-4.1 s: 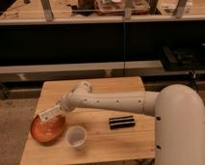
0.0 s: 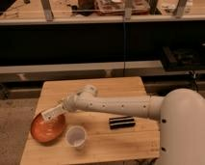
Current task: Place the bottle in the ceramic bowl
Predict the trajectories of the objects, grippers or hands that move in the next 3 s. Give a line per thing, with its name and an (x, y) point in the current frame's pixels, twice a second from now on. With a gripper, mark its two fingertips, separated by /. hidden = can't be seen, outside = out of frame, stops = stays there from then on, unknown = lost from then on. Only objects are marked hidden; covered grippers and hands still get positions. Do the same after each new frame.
clear bottle with white label: (53, 112) (54, 112) (52, 114) (49, 117) (46, 120) (43, 122) (42, 123)
robot's right gripper: (61, 108)/(58, 102) (61, 107)/(59, 102) (57, 106)/(57, 105) (53, 108)/(53, 107) (48, 111)/(47, 110) (47, 115)/(41, 109) (52, 119)/(36, 106)

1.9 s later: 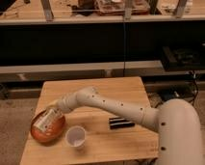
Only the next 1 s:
clear bottle with white label: (46, 120) (44, 122) (42, 123)
robot's right gripper: (49, 110)/(48, 109) (47, 114)/(42, 110) (51, 118)/(36, 107)

